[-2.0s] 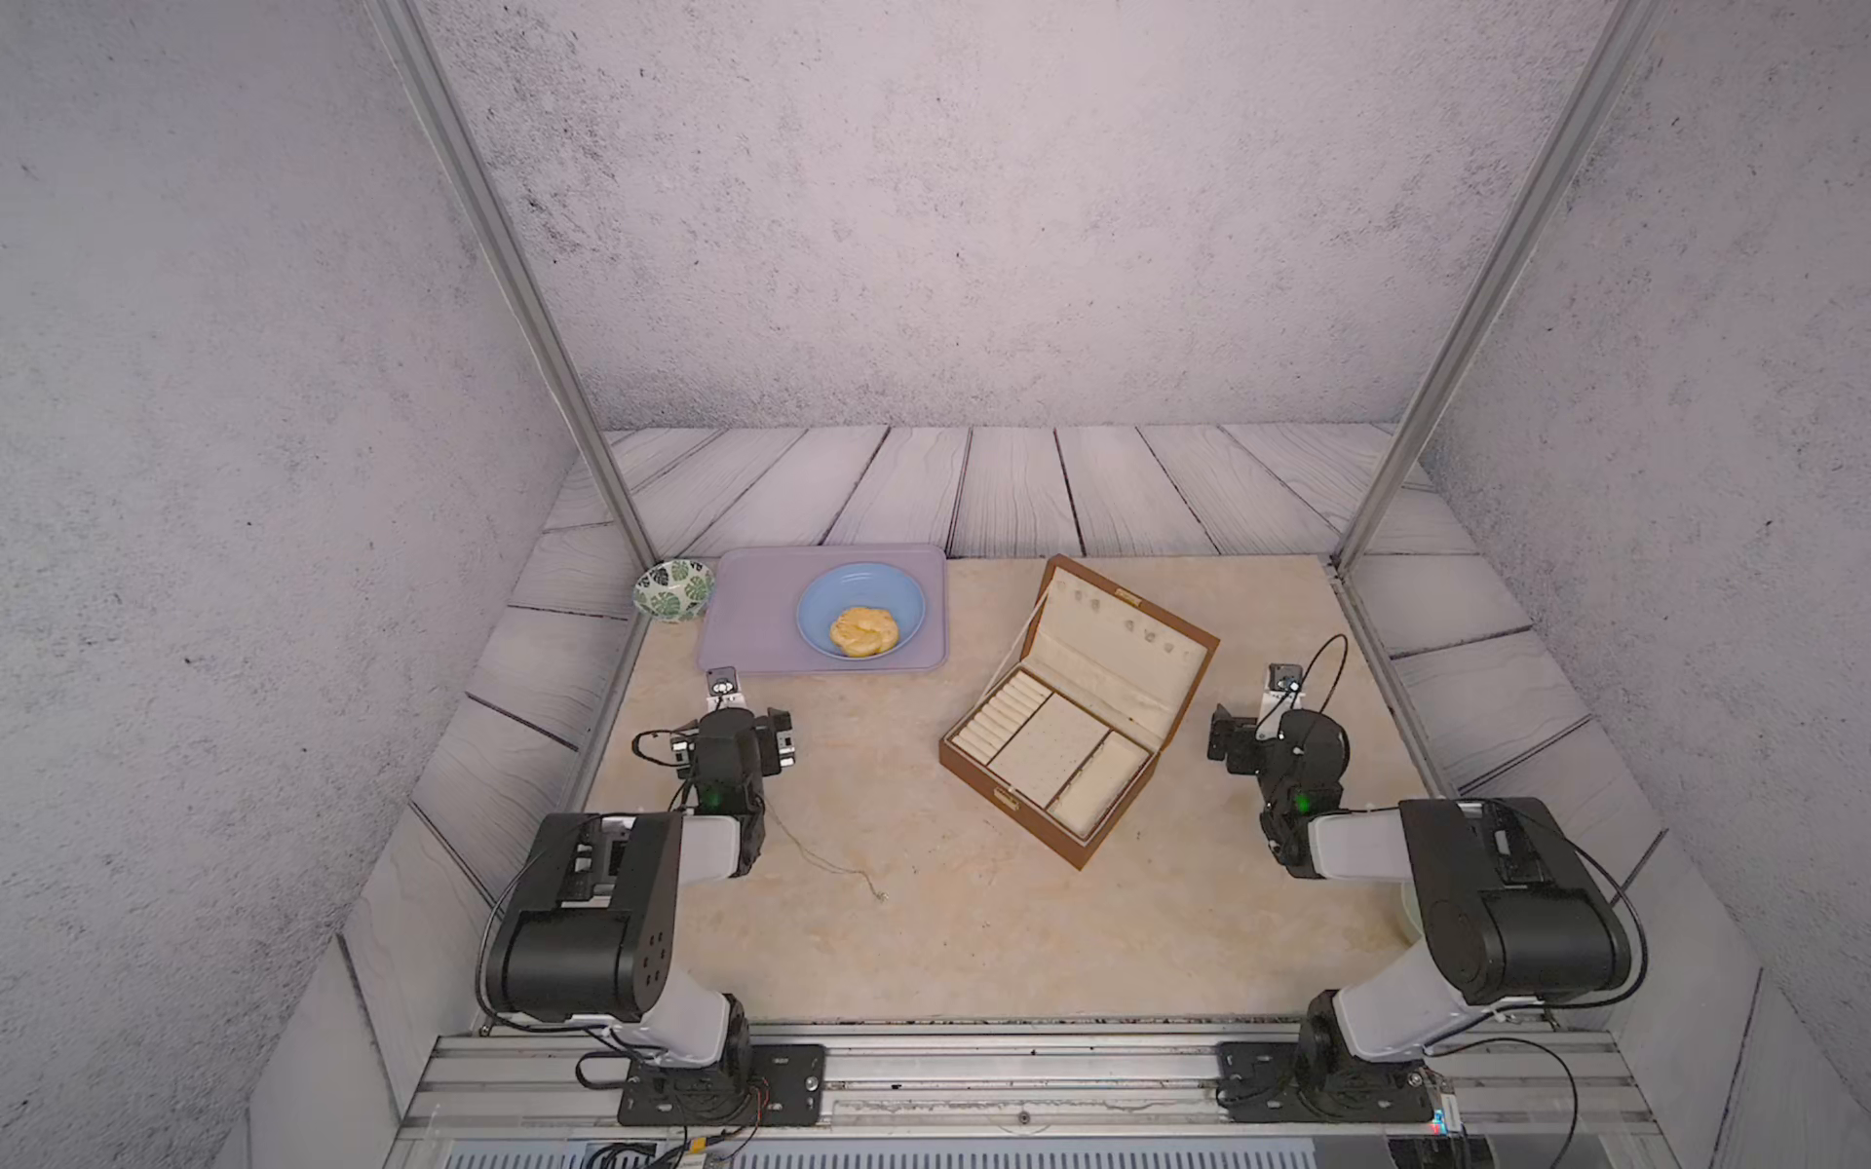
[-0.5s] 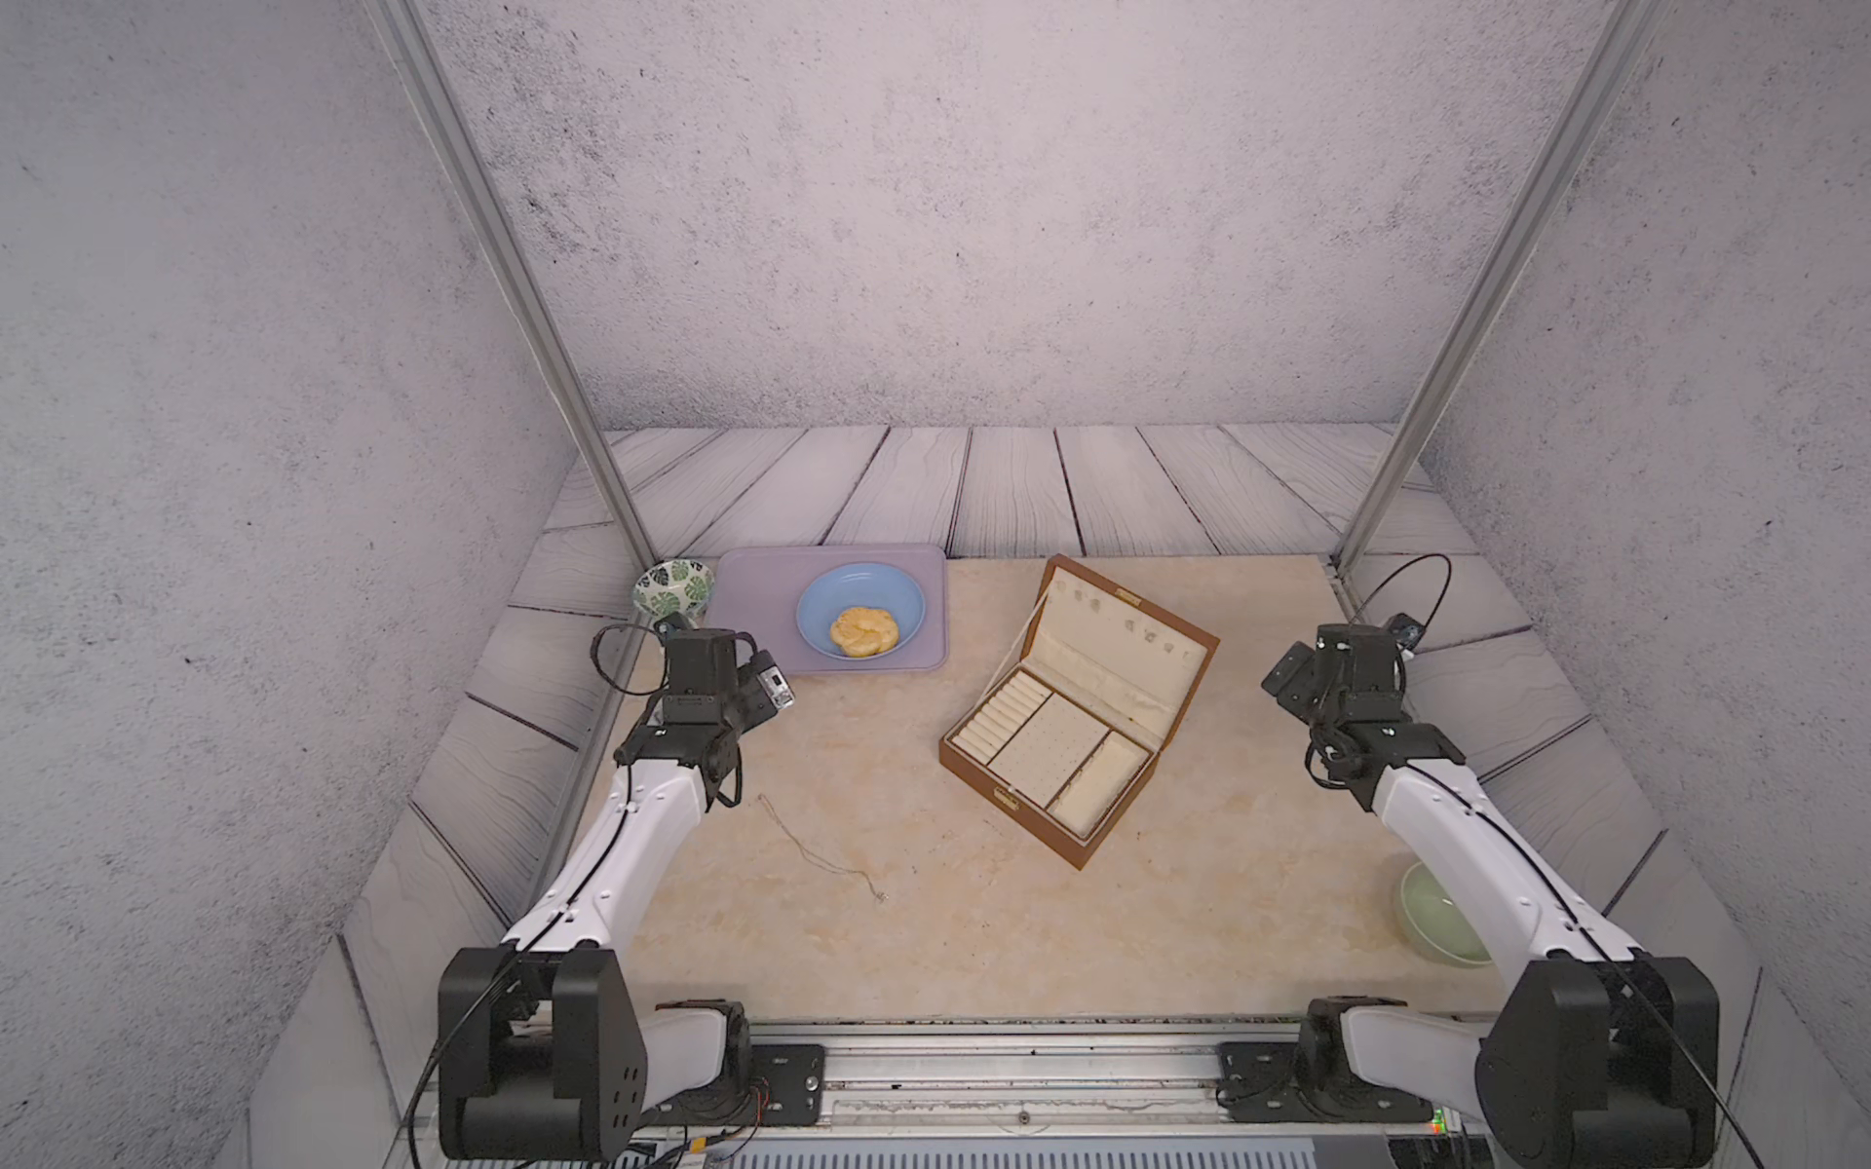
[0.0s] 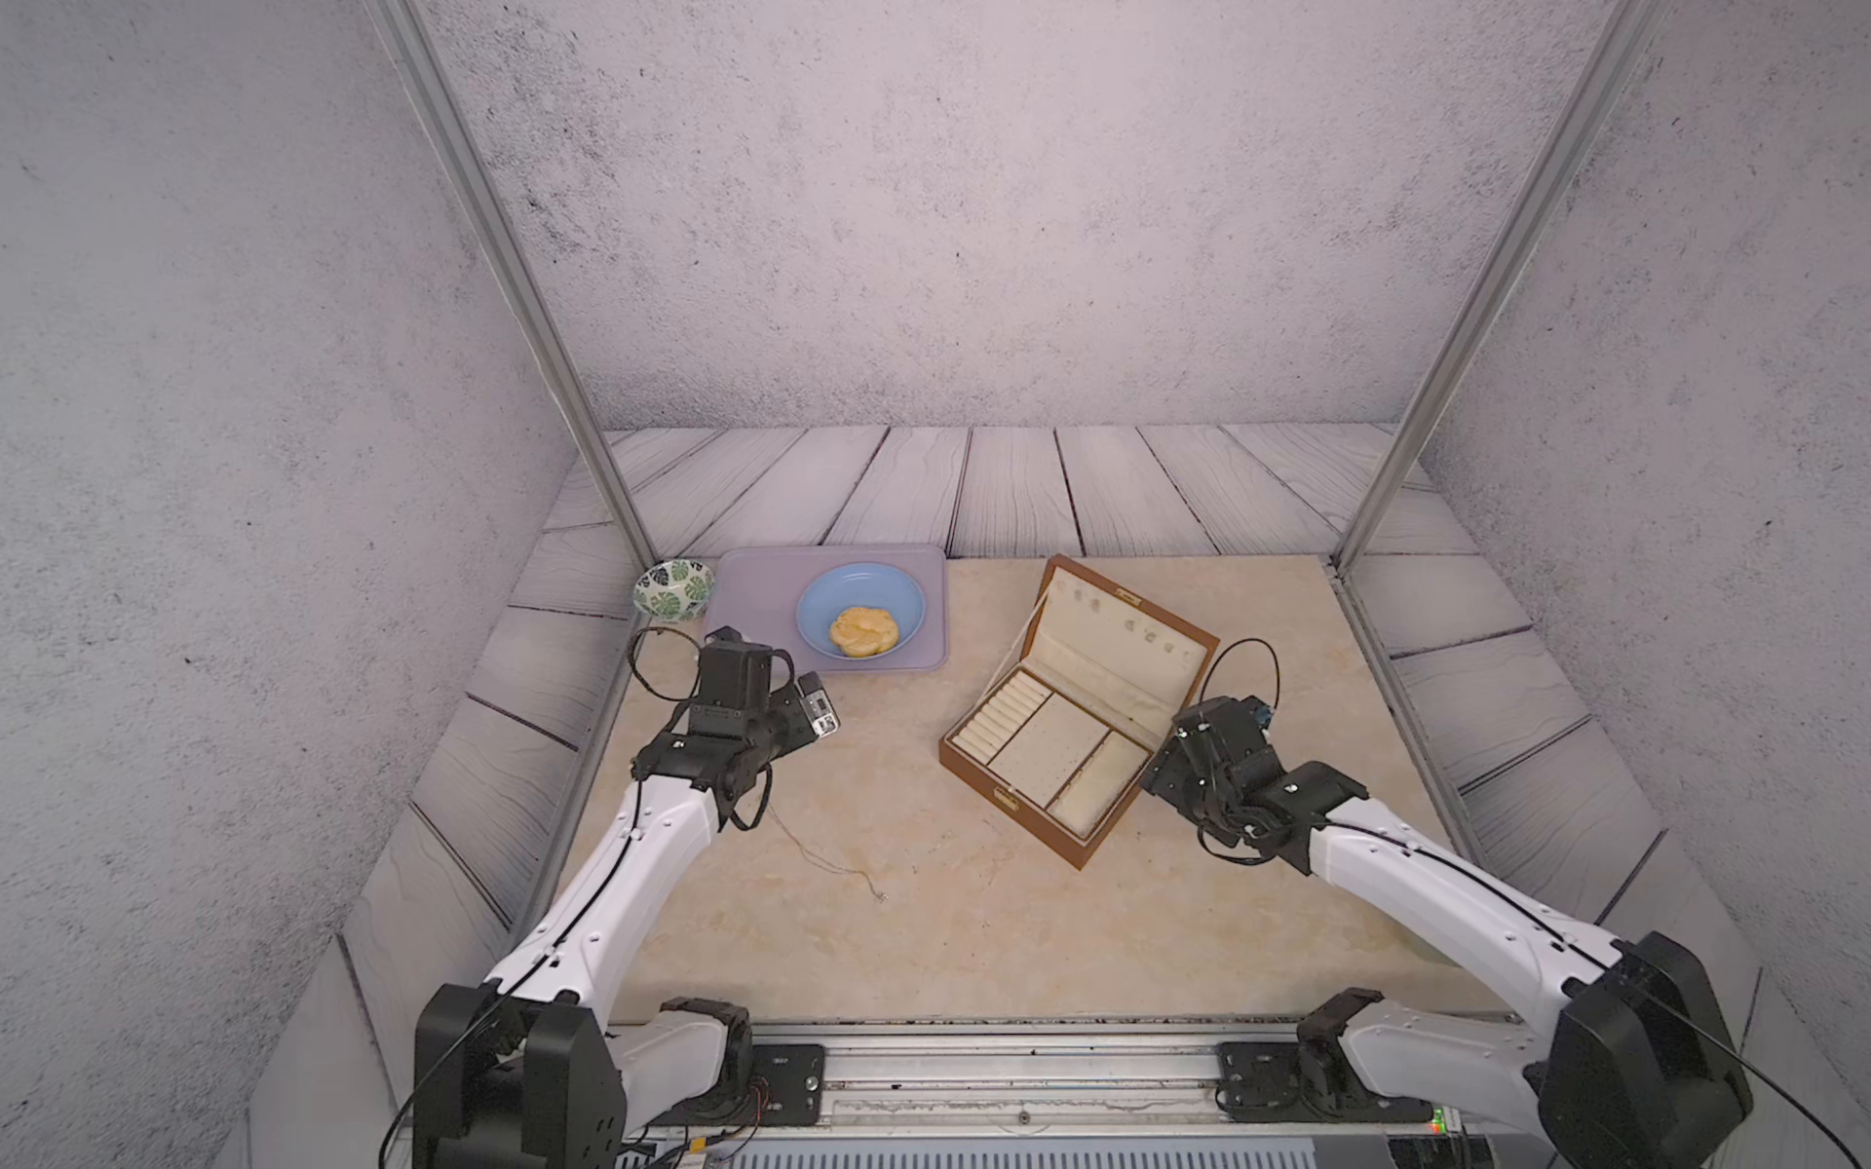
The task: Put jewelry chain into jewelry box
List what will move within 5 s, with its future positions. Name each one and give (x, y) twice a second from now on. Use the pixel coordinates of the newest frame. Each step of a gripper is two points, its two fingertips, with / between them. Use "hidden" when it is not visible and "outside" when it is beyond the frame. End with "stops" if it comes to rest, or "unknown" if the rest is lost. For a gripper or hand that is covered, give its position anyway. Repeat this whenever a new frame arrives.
brown jewelry box: (1079, 710) (1079, 710) (1066, 727) (1041, 754) stops
robot's left gripper: (757, 730)/(825, 698) (760, 742)/(829, 711) (759, 749)/(828, 718) (760, 752)/(830, 722) (760, 754)/(830, 724) (761, 757)/(831, 726) (762, 760)/(832, 731) (756, 773)/(826, 742) (734, 816)/(797, 782) (766, 859)/(807, 833) (758, 828)/(785, 811)
robot's right gripper: (1154, 766)/(1203, 801) (1112, 794)/(1136, 809) (1124, 800)/(1133, 804) (1117, 813)/(1124, 813) (1105, 806)/(1112, 805) (1108, 809)/(1115, 810) (1117, 807)/(1124, 807) (1099, 786)/(1150, 787) (1128, 759)/(1207, 762) (1137, 769)/(1216, 769) (1138, 777)/(1217, 778)

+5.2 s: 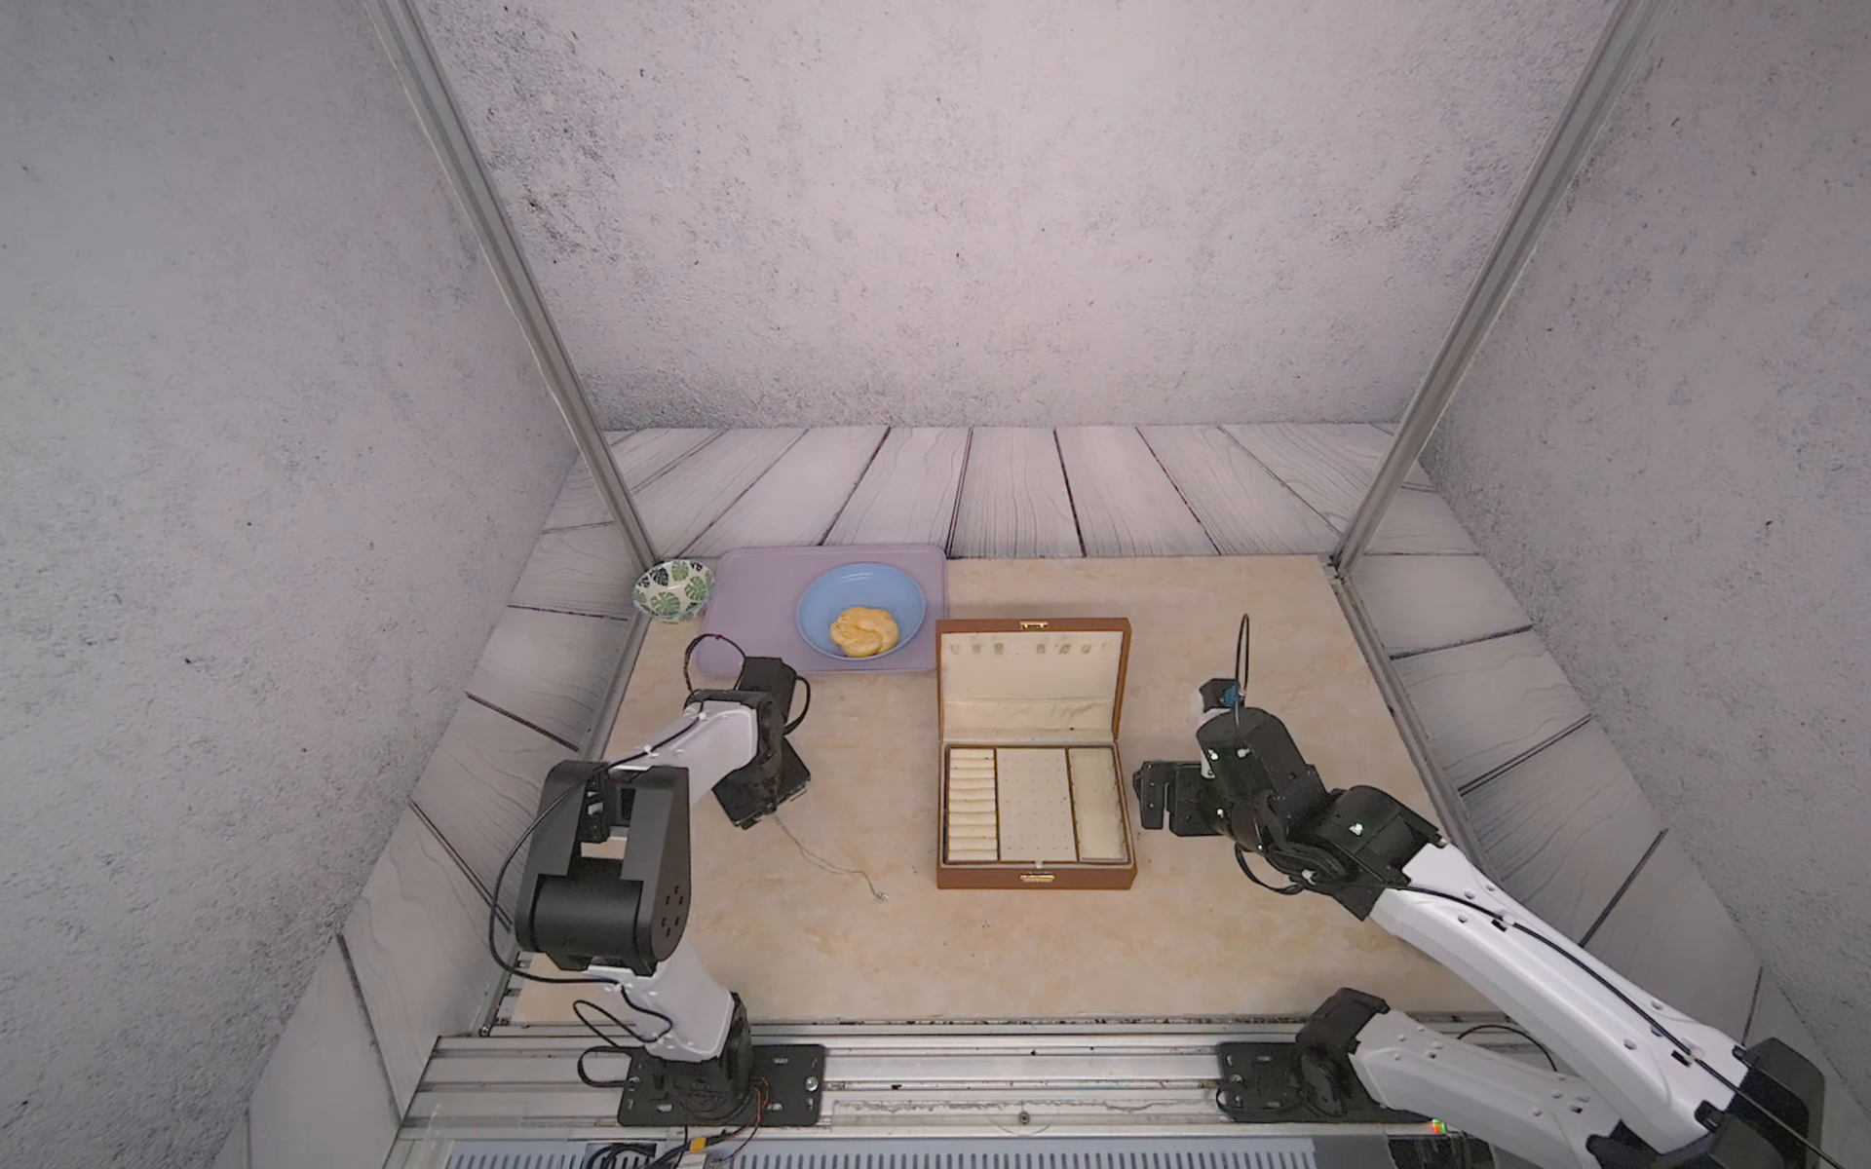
thin jewelry chain: (822, 850) (819, 843) (816, 835) (813, 827) (836, 784) (859, 741) (881, 705) (898, 696) stops
robot's left gripper: (754, 817)/(780, 800) (758, 806)/(776, 794) (766, 799)/(766, 799) (761, 756)/(761, 756) (789, 686)/(789, 686) (813, 616)/(813, 616) (864, 583)/(864, 583) (882, 580)/(882, 580) stops
robot's right gripper: (1138, 778)/(1217, 779) (1136, 780)/(1215, 781) (1134, 780)/(1213, 781) (1124, 778)/(1202, 778) (1091, 753)/(1156, 745) (1034, 713)/(1079, 691) (952, 690)/(976, 662) (897, 693)/(915, 663) (876, 693)/(892, 666) (873, 684)/(890, 660) (894, 688)/(911, 662)

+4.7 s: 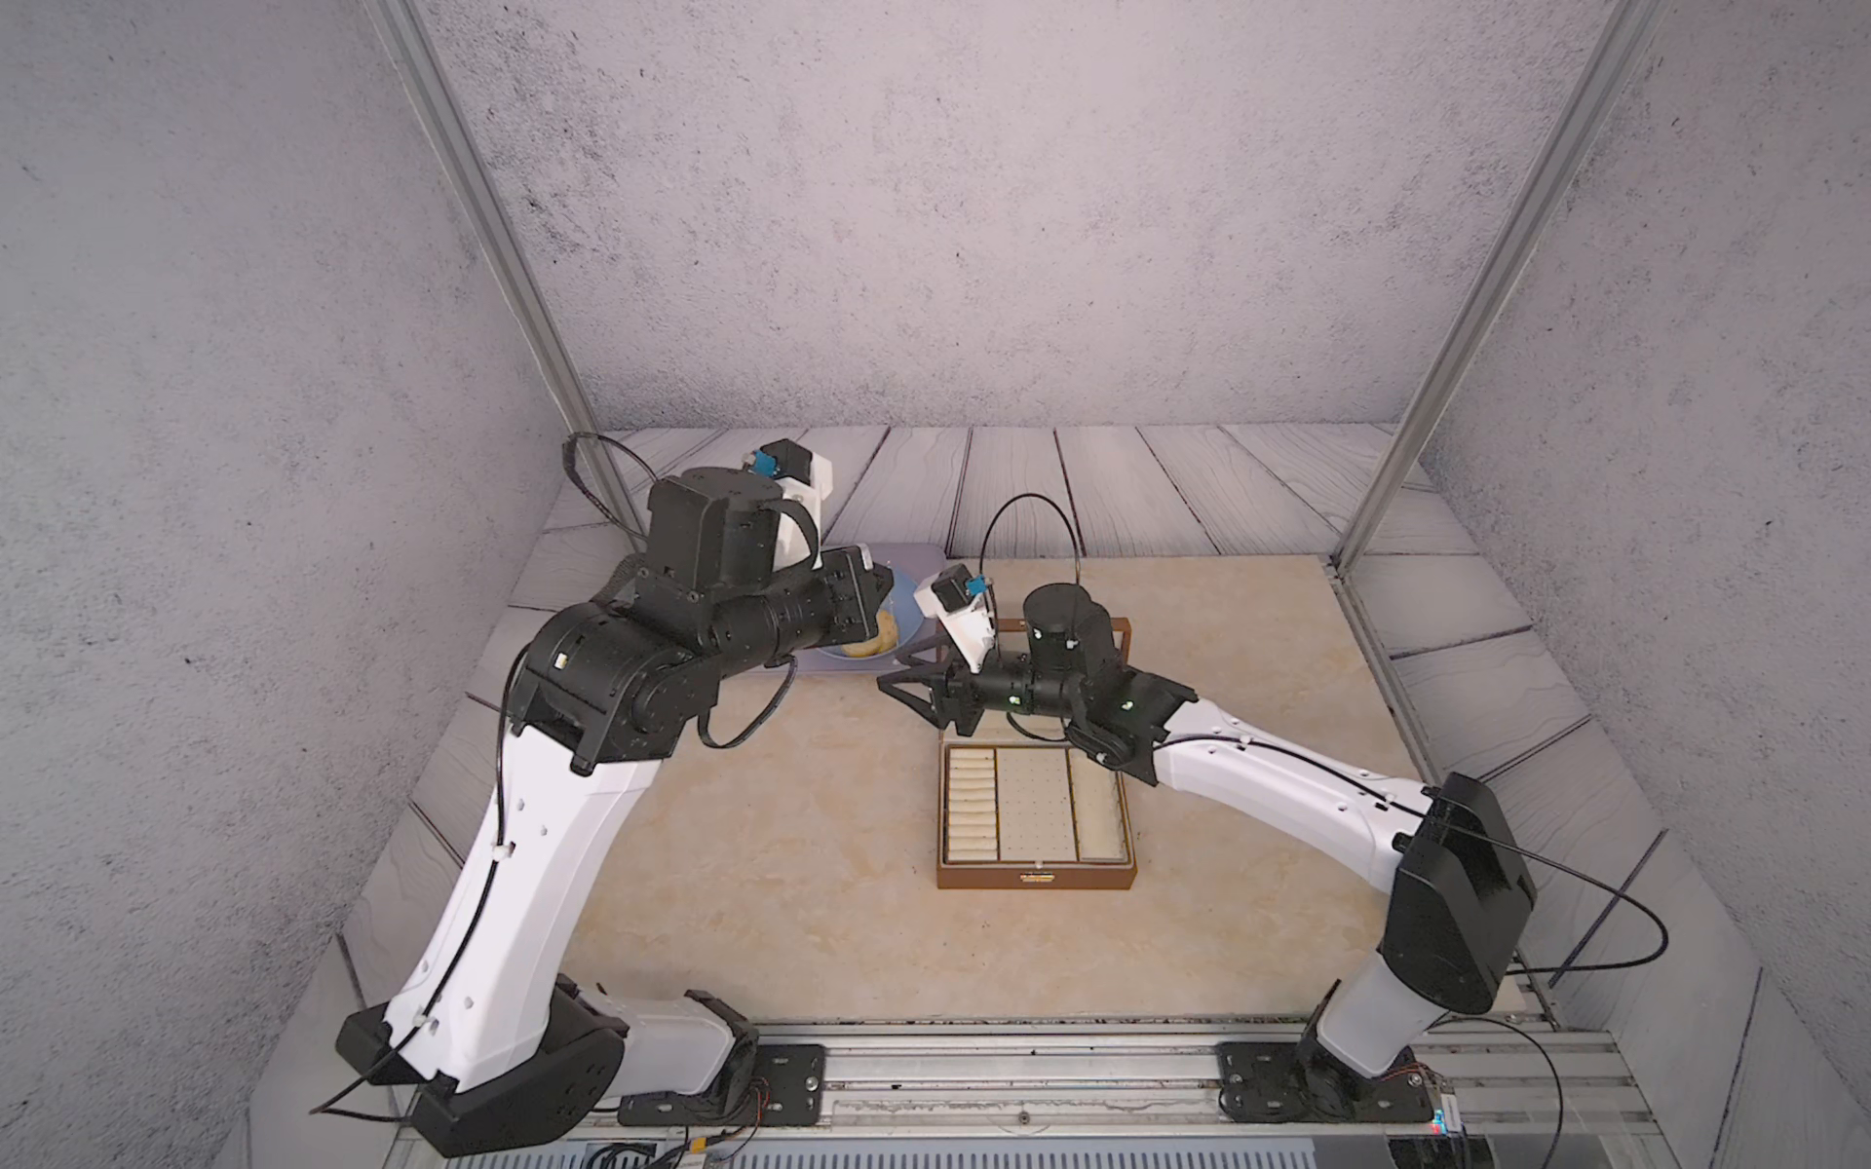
thin jewelry chain: (903, 693) (905, 688) (906, 687) (905, 686) (899, 679) (892, 673) (902, 674) (959, 683) (1023, 691) (1082, 698) (1096, 700)
robot's left gripper: (889, 578)/(889, 578) (896, 575)/(896, 575) (896, 574)/(896, 574) (895, 571)/(895, 571) (890, 561)/(890, 561) (887, 559)/(887, 559) (857, 579)/(857, 579) (889, 668)/(889, 668) (928, 677)/(943, 664) (971, 683)/(989, 663) (982, 675)/(997, 649)
robot's right gripper: (877, 684)/(895, 660) (892, 687)/(909, 661) (875, 680)/(892, 656) (874, 667)/(885, 650) (872, 667)/(882, 652) (875, 662)/(879, 656) (895, 669)/(896, 668) (978, 679)/(979, 678) (1058, 686)/(1059, 685) (1131, 698)/(1132, 698) (1158, 701)/(1159, 700)

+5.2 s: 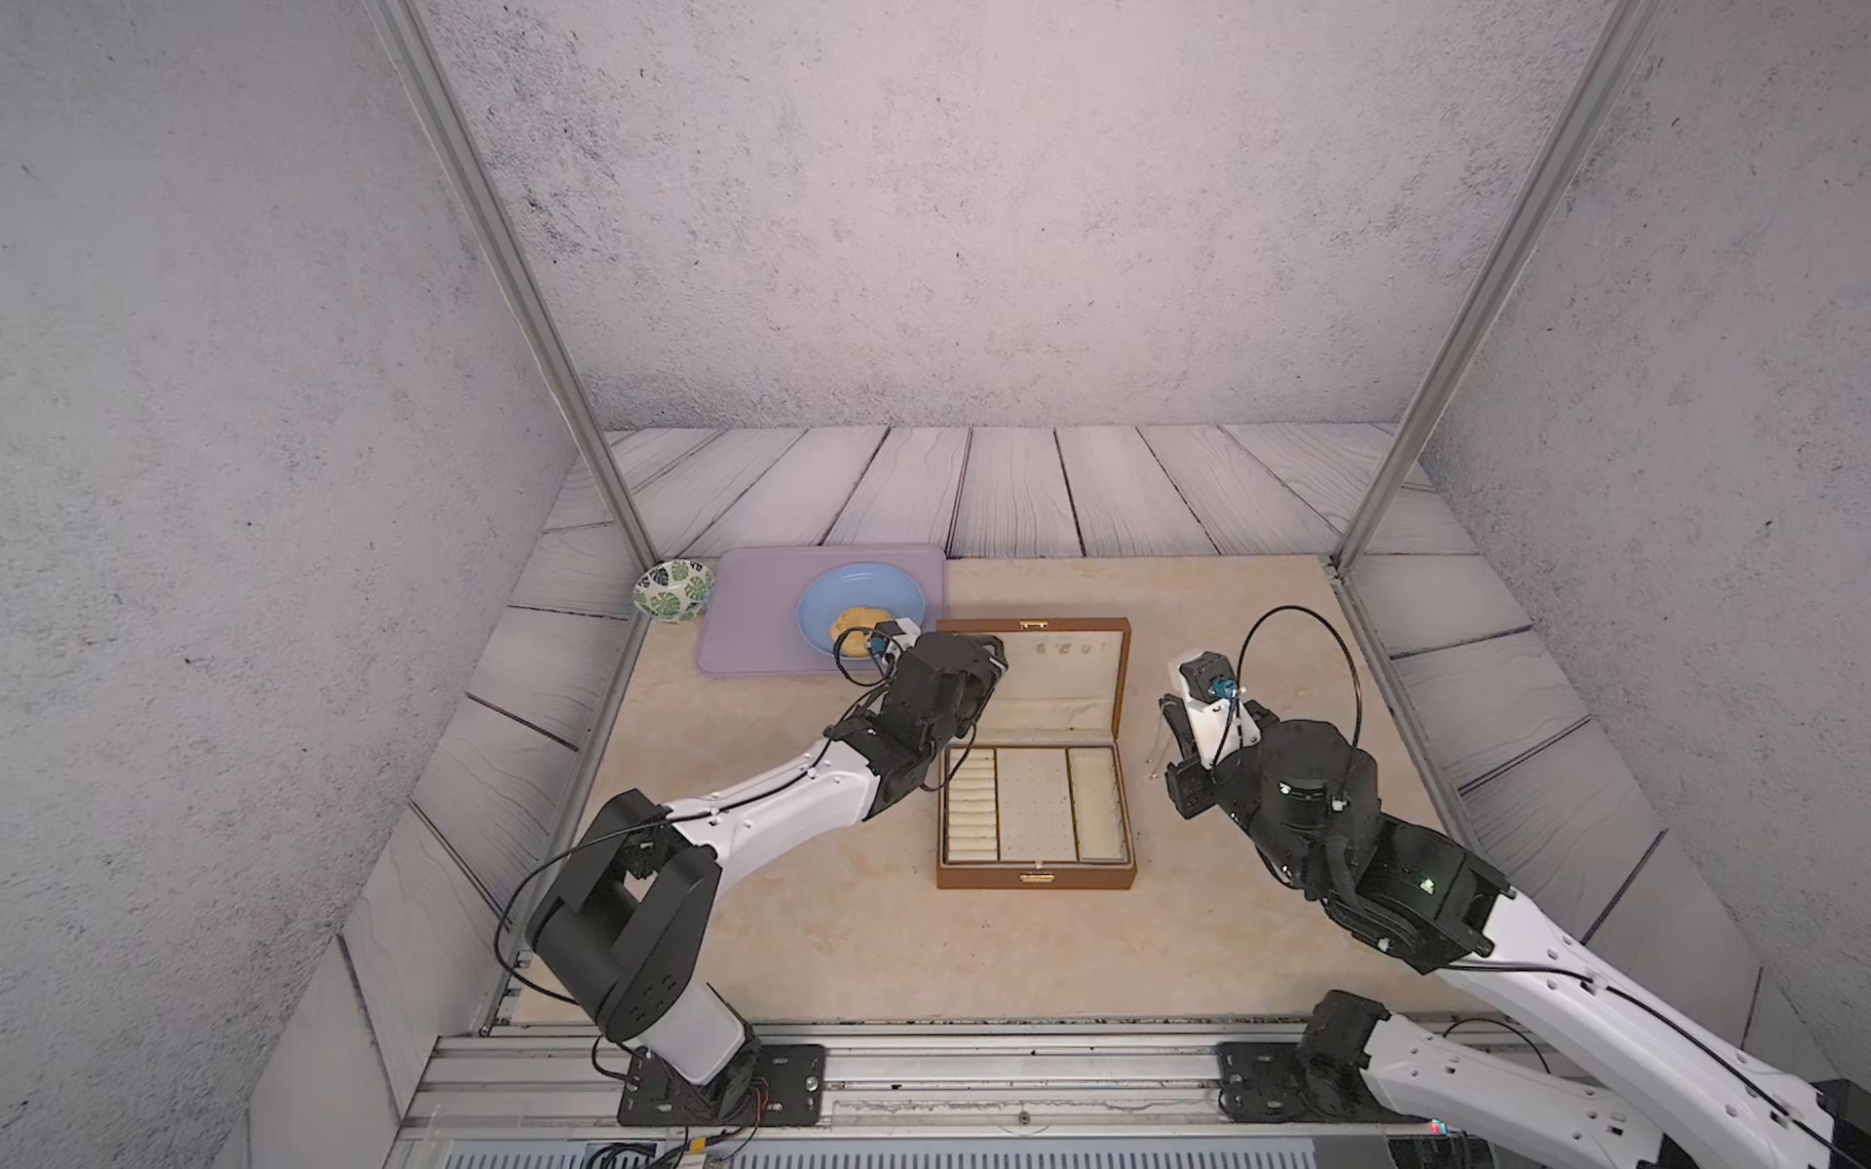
thin jewelry chain: (1102, 701) (1102, 701) (1101, 701) (1098, 703) (1096, 704) (1092, 707) (1076, 713) (1042, 717) stops
robot's left gripper: (983, 667)/(997, 641) (984, 668)/(997, 643) (988, 663)/(1000, 638) (986, 668)/(995, 647) (986, 674)/(995, 652) (976, 678)/(990, 648) (915, 642)/(944, 623) (938, 665)/(969, 673) (990, 690)/(1017, 706) (1025, 677)/(1046, 693) (1036, 681)/(1045, 687)
robot's right gripper: (1162, 703)/(1163, 702) (1163, 705)/(1164, 705) (1162, 707)/(1163, 706) (1157, 706)/(1158, 705) (1155, 707)/(1156, 707) (1142, 713)/(1143, 712) (1097, 697)/(1097, 696) (1048, 684)/(1049, 683) stops

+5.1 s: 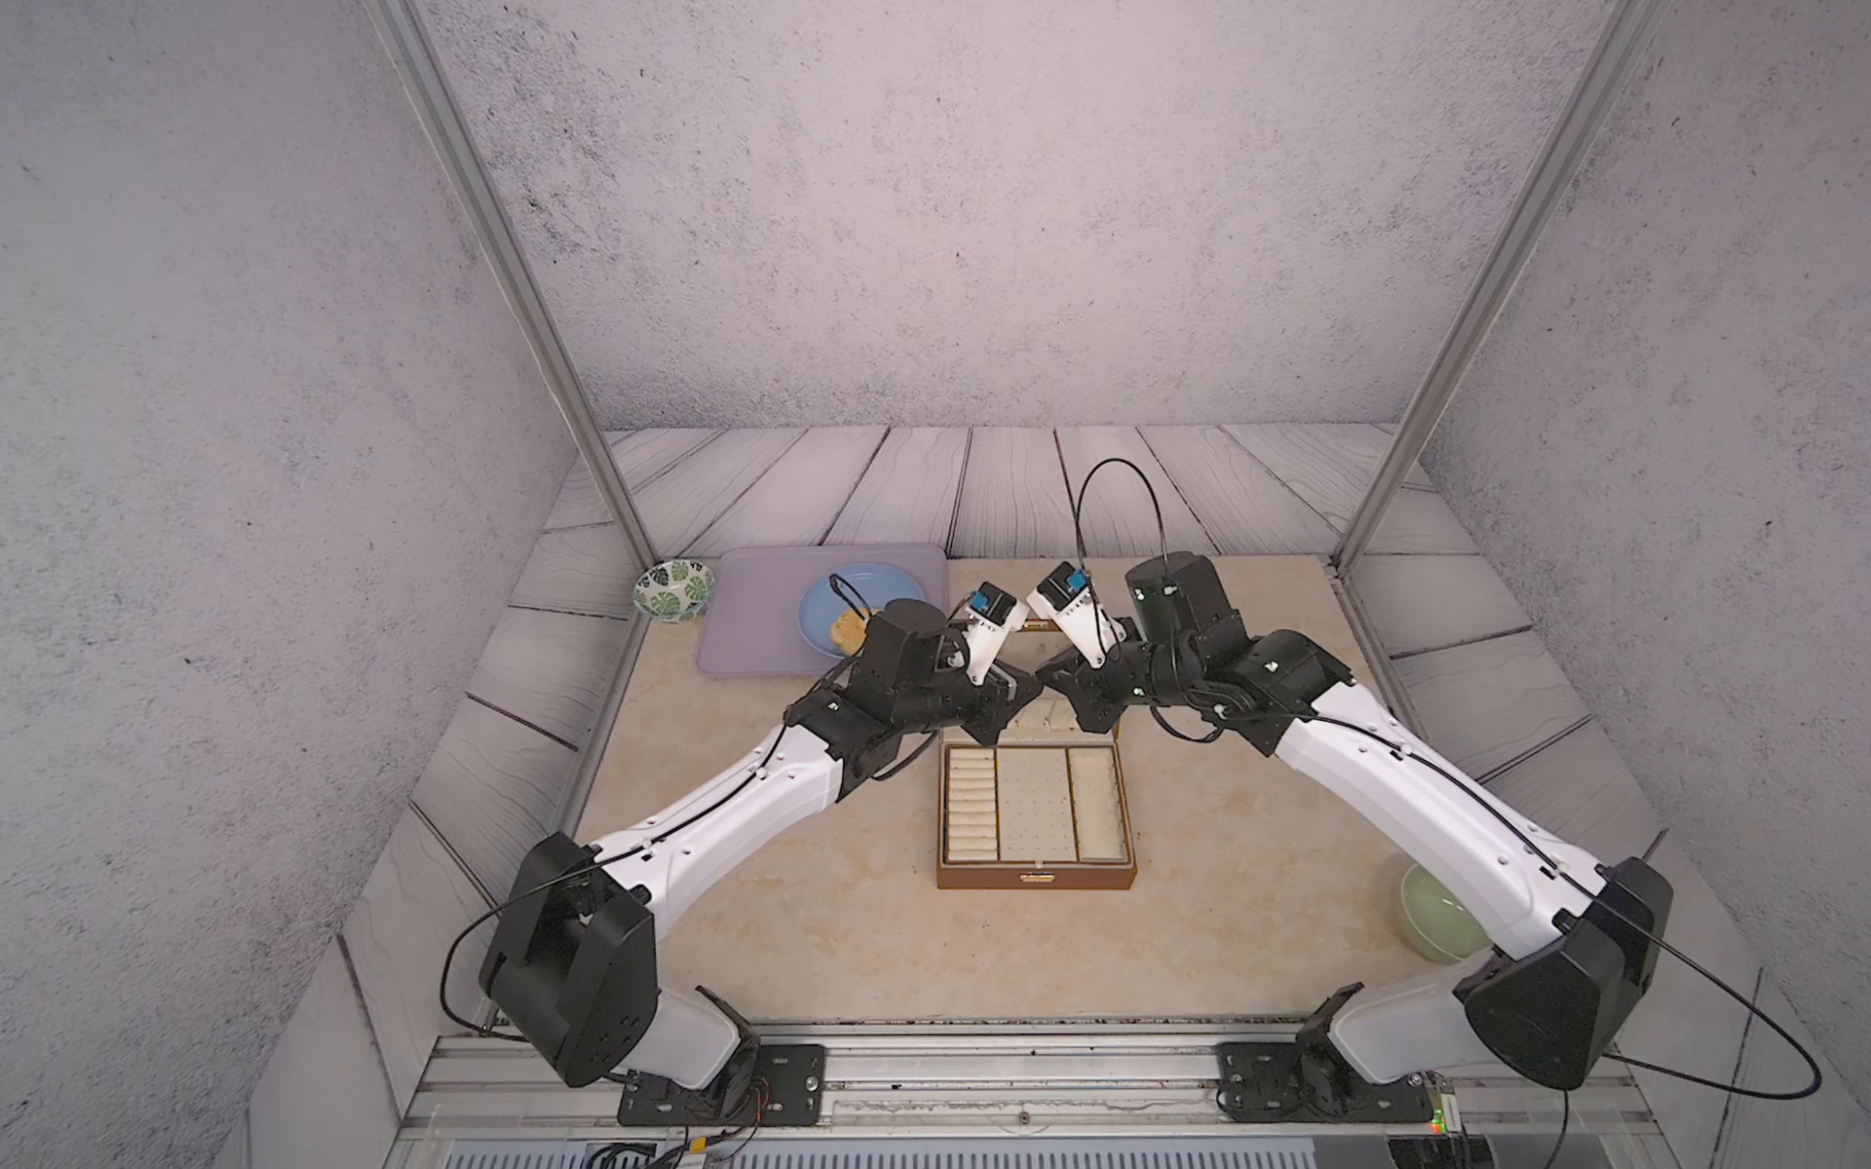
thin jewelry chain: (1041, 707) (1035, 707) (1015, 693) (1005, 683) (1003, 681) stops
robot's left gripper: (1038, 682)/(1043, 686) (1022, 675)/(1023, 675) (988, 667)/(988, 667) (986, 665)/(986, 665) stops
robot's right gripper: (1038, 677)/(1039, 676) (1039, 686)/(1040, 685) (1014, 675)/(1015, 675) (1003, 662)/(1004, 661) stops

